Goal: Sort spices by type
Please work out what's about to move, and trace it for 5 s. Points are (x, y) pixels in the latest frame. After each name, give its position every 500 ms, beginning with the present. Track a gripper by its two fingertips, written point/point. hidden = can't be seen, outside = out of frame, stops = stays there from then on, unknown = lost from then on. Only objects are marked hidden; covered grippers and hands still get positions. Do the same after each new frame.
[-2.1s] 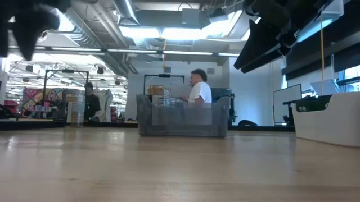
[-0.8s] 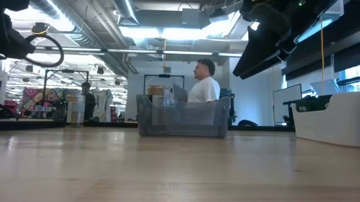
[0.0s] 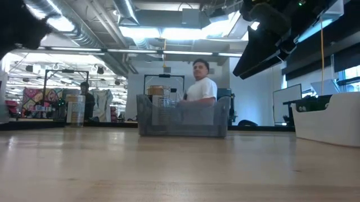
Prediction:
green-labeled oregano jar: (1, 104) (30, 84) (75, 88) (71, 93) (67, 97) (64, 101) (64, 101) (64, 101) (64, 101) (68, 101) (91, 101)
robot's left gripper: outside (32, 70)/(6, 64) (78, 73)/(53, 65) (84, 84)/(59, 78) (74, 76)/(44, 65) (89, 80)/(54, 68) (95, 26)/(65, 8) (56, 28)/(17, 15) (16, 73)/outside (55, 103)/(31, 112) (86, 102)/(72, 108)
robot's right gripper: (234, 75)/(241, 78) (229, 79)/(236, 82) (238, 67)/(239, 74) (240, 84)/(240, 87) (238, 83)/(239, 86) (238, 83)/(239, 86) (238, 83)/(239, 86) (234, 76)/(235, 81) (168, 25)/(175, 58) (91, 32)/(115, 54) (87, 46)/(110, 62)

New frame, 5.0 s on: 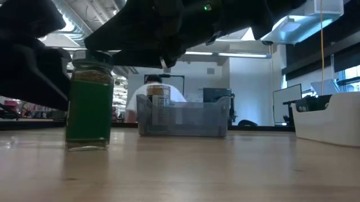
green-labeled oregano jar: (91, 101) (96, 101) (98, 101) (137, 46) hidden hidden hidden hidden hidden hidden hidden
robot's left gripper: (86, 102)/(72, 108) (107, 95)/(99, 99) (106, 96)/(99, 99) (98, 94)/(83, 98) (98, 94)/(84, 97) (101, 94)/(90, 97) (110, 94)/(102, 100) (113, 95)/(107, 101) stops
robot's right gripper: (87, 46)/(110, 62) (79, 55)/(103, 71) (71, 61)/(95, 75) (98, 10)/(111, 24) outside outside outside outside outside outside outside

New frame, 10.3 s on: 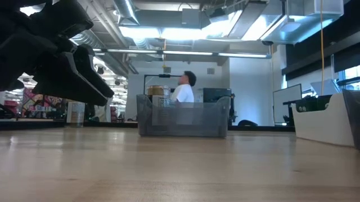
green spice jar with barcode: hidden hidden hidden hidden hidden hidden hidden hidden (358, 100) (358, 105) (347, 99)
translucent gray plastic bin: (353, 118) (353, 119) (353, 119) (353, 119) (351, 119) (350, 120) (349, 120) (349, 120) (347, 121) (346, 121) (344, 122)
robot's right gripper: outside outside outside outside outside outside outside outside outside/(357, 67) outside outside

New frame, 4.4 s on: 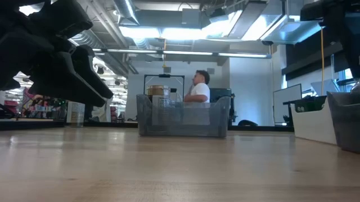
green-labeled oregano jar: hidden hidden hidden (335, 109) (335, 109) (335, 109) (335, 109) (335, 109) (335, 109) (336, 108) (330, 74)
green spice jar with barcode: (358, 104) (358, 105) (303, 72) (255, 58) (236, 105) (234, 106) (229, 107) stops
translucent gray plastic bin: (346, 121) (345, 121) (338, 123) (332, 125) (332, 125) (332, 125) (332, 125) (332, 125) (332, 125) (332, 125) (329, 108)
robot's left gripper: (112, 96)/(104, 104) (112, 97)/(103, 105) (111, 98)/(103, 106) (111, 98)/(103, 106) (111, 98)/(103, 106) (111, 98)/(102, 106) (107, 100)/(97, 108) (107, 101)/(97, 109) stops
robot's right gripper: outside outside (350, 11)/(316, 21) (256, 31)/(247, 39) (241, 88)/(232, 86) (253, 57)/(239, 61) (323, 6)/(297, 20) (354, 48)/(326, 53) (348, 74)/(322, 72) (343, 95)/(324, 93) (344, 48)/(325, 56)

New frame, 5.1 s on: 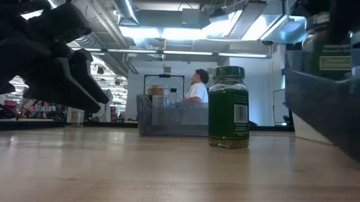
green-labeled oregano jar: (328, 65) (324, 92) (320, 108) (319, 109) (319, 109) (309, 67) (284, 35) (275, 71) (272, 103) stops
translucent gray plastic bin: (328, 103) (327, 117) (327, 125) stops
robot's right gripper: (334, 42)/(318, 50) (327, 75)/(312, 77) (325, 96)/(307, 94) (328, 75)/(305, 80) (318, 80)/(303, 82) (305, 39)/(292, 48) outside/(274, 12) (272, 39)/(260, 51) (265, 62)/(254, 67) (269, 59)/(253, 67) outside/(322, 27)

